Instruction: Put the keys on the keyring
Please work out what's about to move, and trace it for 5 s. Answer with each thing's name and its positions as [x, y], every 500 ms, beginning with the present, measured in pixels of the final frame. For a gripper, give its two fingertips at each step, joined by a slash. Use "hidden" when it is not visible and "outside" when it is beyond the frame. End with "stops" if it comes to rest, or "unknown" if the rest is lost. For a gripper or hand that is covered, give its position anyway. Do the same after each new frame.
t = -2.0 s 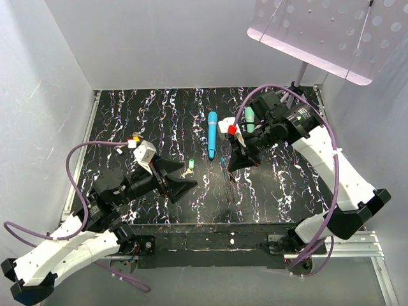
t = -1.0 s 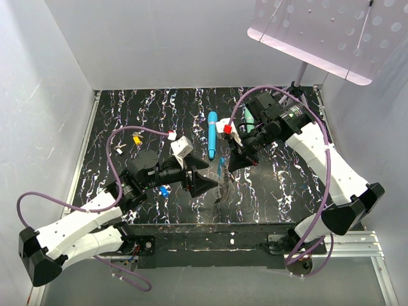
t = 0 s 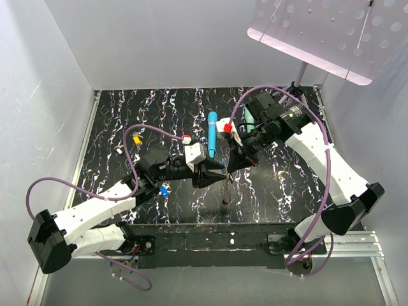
large metal keyring with blue handle: [226, 180] [224, 180] [225, 180] [225, 179] [224, 179] [218, 181] [220, 170] stops
robot's left gripper: [225, 169]/[226, 176] [225, 168]/[226, 173] [225, 166]/[226, 170] [226, 167]/[226, 169] [226, 169]/[226, 169] [220, 168]/[220, 168] [218, 157]/[218, 157] [219, 154]/[219, 154] stops
robot's right gripper: [228, 171]/[228, 171] [228, 172]/[228, 172] [228, 172]/[228, 172] [228, 172]/[228, 172] [228, 173]/[227, 171] [234, 168]/[232, 158] [233, 159]/[229, 151] [231, 152]/[228, 146] [227, 153]/[226, 152] [224, 156]/[224, 156] [227, 158]/[223, 151]

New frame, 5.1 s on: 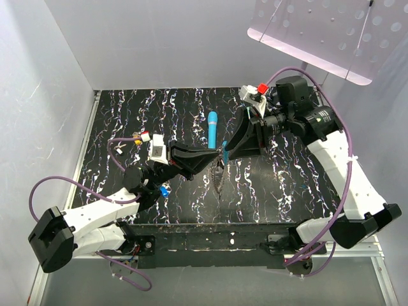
robot's left gripper: [217, 152]/[217, 152] [217, 152]/[217, 152] [218, 151]/[218, 151] [196, 145]/[204, 167] [207, 159]/[216, 178] [209, 153]/[216, 175] [219, 160]/[221, 168] [218, 160]/[219, 166] [219, 159]/[220, 163] [220, 161]/[220, 161] [214, 157]/[214, 157]
robot's right gripper: [228, 157]/[225, 148] [223, 157]/[221, 151] [220, 154]/[220, 154] [223, 158]/[223, 158] [225, 158]/[225, 158] [222, 162]/[222, 162] [221, 162]/[221, 162] [221, 162]/[221, 162] [221, 162]/[221, 162] [221, 163]/[221, 163] [222, 165]/[218, 153]

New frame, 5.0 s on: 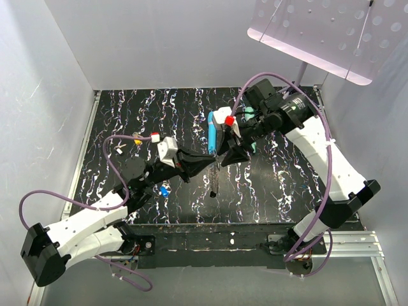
large metal keyring with blue handle: [215, 170] [212, 158] [211, 160] [209, 162] [210, 161] [211, 160] [210, 160] [211, 160] [210, 161] [212, 162] [214, 165]
robot's left gripper: [215, 158]/[215, 158] [208, 142]/[208, 142] [209, 140]/[209, 140] [210, 141]/[210, 141] [210, 141]/[210, 141] [212, 142]/[212, 142] [211, 142]/[211, 142] [211, 142]/[211, 142] [211, 142]/[211, 142] [212, 142]/[212, 142] [205, 141]/[208, 151]
robot's right gripper: [222, 166]/[218, 155] [230, 152]/[226, 141] [226, 148]/[222, 139] [221, 147]/[218, 141] [217, 145]/[217, 145] [214, 149]/[214, 149] [219, 153]/[215, 146] [219, 151]/[216, 144] [218, 149]/[214, 142] [215, 144]/[215, 144] [215, 149]/[215, 149]

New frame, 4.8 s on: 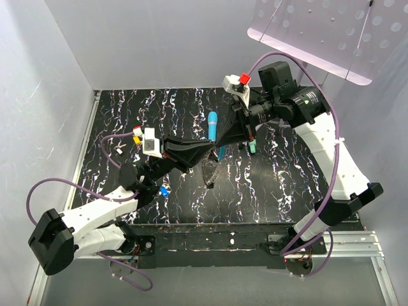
large metal keyring with blue handle: [212, 163] [217, 169] [216, 173] [215, 174] [216, 175] [215, 174] [215, 174] [212, 173] [210, 169] [211, 162] [210, 161]
robot's left gripper: [212, 143]/[212, 143] [197, 140]/[206, 160] [209, 156]/[214, 172] [215, 158]/[217, 165] [218, 160]/[218, 164] [218, 160]/[218, 162] [217, 161]/[217, 161] [207, 162]/[207, 162] [203, 150]/[203, 150] stops
robot's right gripper: [215, 145]/[215, 145] [221, 155]/[221, 155] [219, 160]/[219, 160] [219, 161]/[219, 161] [219, 161]/[219, 161] [219, 161]/[219, 161] [219, 162]/[219, 161] [224, 159]/[220, 149] [231, 164]/[227, 155] [221, 155]/[217, 148] [214, 154]/[212, 148]

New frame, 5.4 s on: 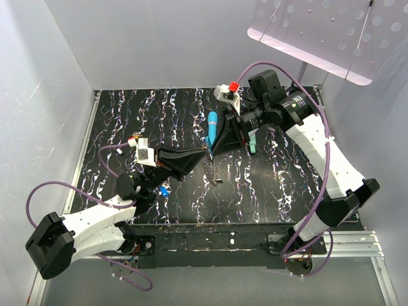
large metal keyring with blue handle: [210, 161] [205, 166] [204, 165] [196, 168] [191, 171] [189, 173] [209, 176] [227, 175] [242, 171] [249, 171] [249, 173]
robot's left gripper: [205, 150]/[205, 150] [204, 149]/[204, 149] [203, 149]/[203, 149] [194, 152]/[194, 152] [189, 152]/[189, 152] [195, 157]/[195, 157] [214, 161]/[214, 161] [240, 155]/[240, 155] [248, 156]/[248, 156] [261, 149]/[261, 149] [272, 162]/[272, 162]
robot's right gripper: [212, 153]/[211, 150] [211, 152]/[211, 152] [208, 156]/[207, 156] [225, 164]/[222, 151] [248, 174]/[249, 162] [257, 172]/[261, 161] [262, 168]/[267, 157] [271, 161]/[277, 151] [273, 160]/[279, 151] [275, 158]/[282, 150] [276, 158]/[284, 149]

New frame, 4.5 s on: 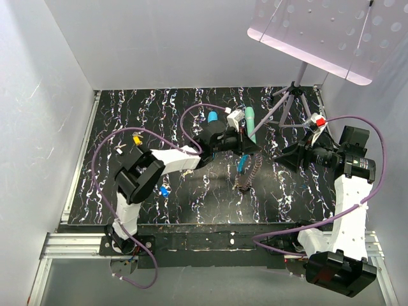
robot's left gripper: [260, 149]/[260, 149] [271, 162]/[272, 162] [252, 156]/[262, 159] [173, 144]/[193, 152] [140, 153]/[162, 155] [136, 160]/[158, 162] [134, 161]/[156, 163] [132, 161]/[155, 162] [132, 162]/[155, 163] [131, 161]/[153, 162] [129, 160]/[152, 161]
robot's right gripper: [275, 158]/[282, 150] [276, 158]/[284, 149] [277, 158]/[284, 150] [276, 156]/[283, 149] [279, 154]/[287, 148] [285, 146]/[296, 143] [284, 146]/[295, 143] [285, 145]/[296, 143] [285, 145]/[296, 144] [283, 145]/[293, 143] [281, 146]/[290, 143]

